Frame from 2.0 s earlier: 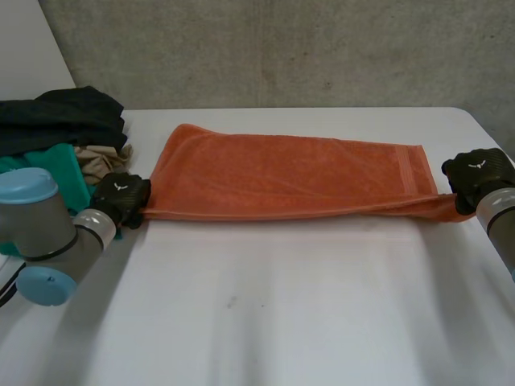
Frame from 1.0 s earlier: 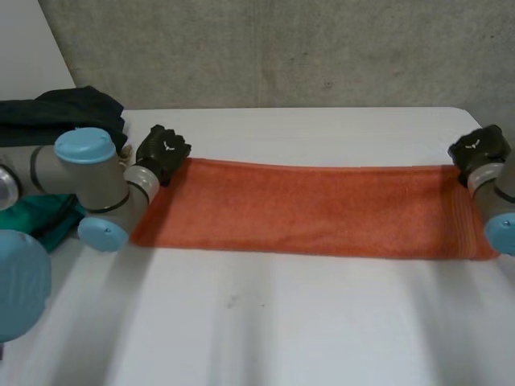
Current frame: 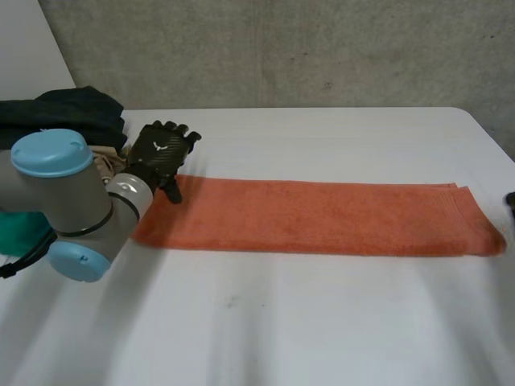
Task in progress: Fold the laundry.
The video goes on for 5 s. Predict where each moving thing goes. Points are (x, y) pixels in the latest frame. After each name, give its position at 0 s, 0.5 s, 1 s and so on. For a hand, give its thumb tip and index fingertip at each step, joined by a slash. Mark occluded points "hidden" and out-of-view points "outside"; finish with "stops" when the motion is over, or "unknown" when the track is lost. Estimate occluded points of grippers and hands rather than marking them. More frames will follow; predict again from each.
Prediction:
orange towel: (315, 217) (315, 217) (315, 217) (347, 224) (318, 225) (290, 225) (276, 231) (273, 233) (271, 234) (313, 217) (384, 188)
left robot hand: (176, 201)/(199, 137) (162, 206)/(183, 135) (166, 216)/(187, 145) (165, 220)/(186, 149) (184, 206)/(207, 133) (235, 210)/(262, 140) (209, 208)/(232, 135) (239, 239)/(255, 172) (239, 234)/(252, 165) (249, 190)/(288, 108) (269, 200)/(326, 114)
right robot hand: (513, 237)/(507, 199) (462, 211)/(444, 147) (475, 243)/(463, 201) outside outside (344, 236)/(328, 205) (268, 257)/(249, 235) (287, 245)/(267, 190) (327, 246)/(313, 187) (380, 216)/(370, 160) (437, 188)/(435, 151)

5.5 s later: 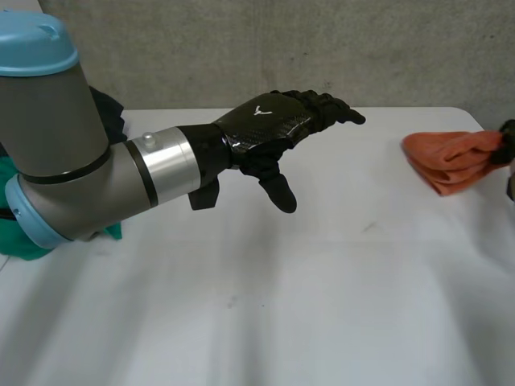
orange towel: (454, 159) (478, 166) stops
black shorts: (61, 122) (61, 122) (61, 122) (90, 103) (188, 185) (213, 204) (213, 202) (253, 188) (268, 217) (257, 240) (259, 224)
left robot hand: (290, 209)/(364, 121) (285, 195)/(344, 107) (44, 101)/(56, 55) (103, 68)/(113, 44) (212, 186)/(234, 126) (193, 253)/(212, 203) (154, 196)/(164, 166) (265, 188)/(286, 156) (253, 235)/(278, 189) (166, 296)/(188, 245) (148, 298)/(164, 258)
right robot hand: (495, 159)/(501, 142) outside (399, 179)/(379, 104) (395, 207)/(372, 130) (396, 213)/(372, 136) (352, 256)/(326, 183) (335, 270)/(308, 197) (392, 209)/(379, 130) (406, 238)/(384, 162) (375, 294)/(348, 243) (369, 271)/(348, 233)

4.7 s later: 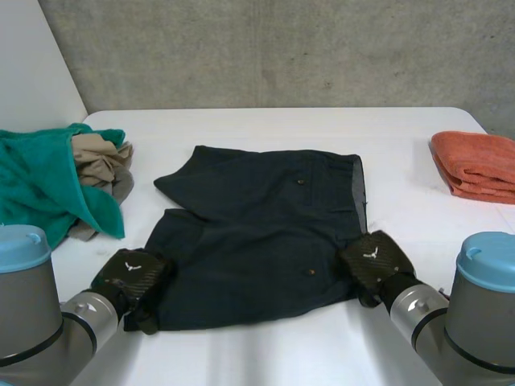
black shorts: (256, 240) (262, 214) (249, 121) (257, 171) (264, 222) (272, 248) (280, 275) (288, 238) (283, 209) (299, 215) (318, 220)
left robot hand: (150, 330)/(172, 277) (146, 277)/(159, 245) outside outside (170, 179)/(177, 130) (164, 256)/(178, 214) (159, 333)/(180, 298) (181, 236)/(198, 212) (201, 153)/(216, 98) (203, 171)/(222, 91) (208, 206)/(230, 125)
right robot hand: (365, 302)/(341, 264) (372, 251)/(353, 213) outside outside (372, 211)/(346, 148) (391, 265)/(365, 216) (411, 320)/(385, 285) (393, 241)/(374, 216) (382, 172)/(365, 123) (404, 187)/(387, 137) (417, 207)/(404, 176)

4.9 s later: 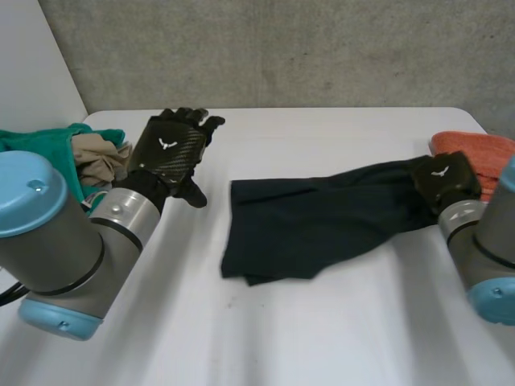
black shorts: (322, 219) (305, 225) (288, 232) (289, 234) (290, 234) (320, 174) (393, 141) (481, 150) stops
green towel: (48, 191) (48, 191) (48, 191) (48, 191) (48, 191) (48, 191) (48, 191) (48, 191) (48, 191) (47, 189) (104, 196)
tan shorts: (98, 172) (98, 172) (98, 172) (98, 172) (98, 172) (98, 172) (98, 172) (98, 172) (98, 172) (93, 165) (74, 184)
left robot hand: (201, 203)/(223, 121) (237, 214)/(258, 137) (272, 225)/(293, 153) (255, 237)/(279, 173) (286, 191)/(346, 107) (293, 192)/(364, 93) (297, 192)/(365, 93) (300, 199)/(368, 104) (138, 71)/(105, 4) (55, 173)/(61, 154) (112, 183)/(125, 145)
right robot hand: (426, 205)/(414, 179) (380, 214)/(363, 166) (333, 224)/(313, 153) (357, 230)/(328, 166) (320, 262)/(298, 206) (335, 187)/(323, 145) outside outside (488, 58)/(501, 4) (364, 187)/(336, 107) (371, 198)/(346, 119)

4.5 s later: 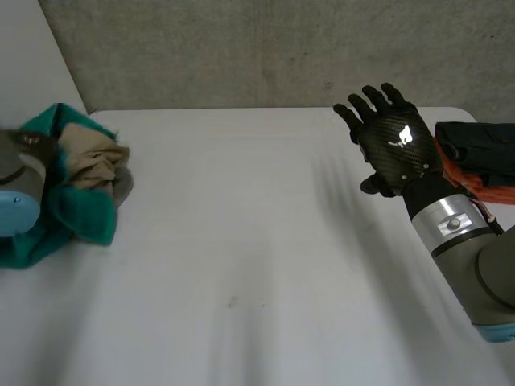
green towel: (47, 189) (104, 196) (162, 204) (194, 189) (256, 196) (302, 236) (302, 238) (310, 212) (322, 192) (315, 222) (296, 216)
tan shorts: (93, 165) (74, 184) (54, 204) (57, 206) (67, 200) (71, 197) stops
left robot hand: (55, 173)/(61, 154) (112, 183)/(125, 145) (170, 193)/(188, 135) (204, 176)/(215, 147) (283, 171)/(300, 120) (300, 225)/(324, 156) (262, 214)/(283, 173) (233, 177)/(251, 150) (227, 166)/(243, 136) (230, 210)/(245, 179) (227, 185)/(238, 155)
right robot hand: (364, 187)/(336, 107) (371, 198)/(346, 119) (379, 209)/(357, 132) (385, 207)/(364, 130) (401, 194)/(384, 115) (403, 209)/(389, 139) (375, 252)/(361, 202) (380, 217)/(362, 178) (393, 138)/(369, 89) (370, 193)/(346, 130) (377, 283)/(363, 217)

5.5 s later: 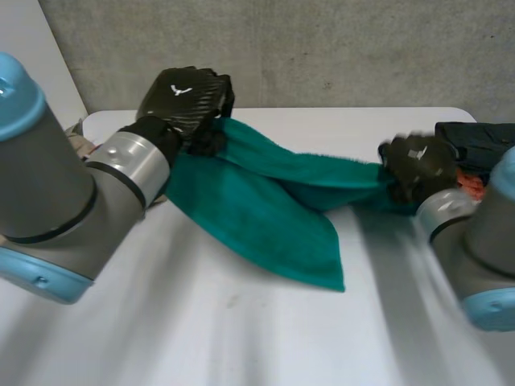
green towel: (278, 201) (311, 137) (322, 60) (303, 181) (299, 206) (304, 214) (312, 227) (311, 170) (307, 124) (315, 258) (322, 233)
left robot hand: (217, 147)/(228, 115) (188, 86)/(198, 61) (167, 66)/(175, 44) (165, 195)/(178, 148) (173, 249)/(188, 206) (169, 249)/(185, 215) (156, 225)/(172, 198) (154, 165)/(168, 141) (157, 143)/(170, 120) (161, 298)/(179, 279) (193, 195)/(205, 177)
right robot hand: (394, 195)/(384, 165) (448, 94)/(437, 66) (468, 36)/(457, 12) (429, 198)/(414, 174) (423, 237)/(407, 213) (437, 232)/(419, 210) (459, 220)/(439, 200) (464, 166)/(447, 145) (465, 140)/(452, 116) (485, 280)/(463, 258) (455, 206)/(441, 188)

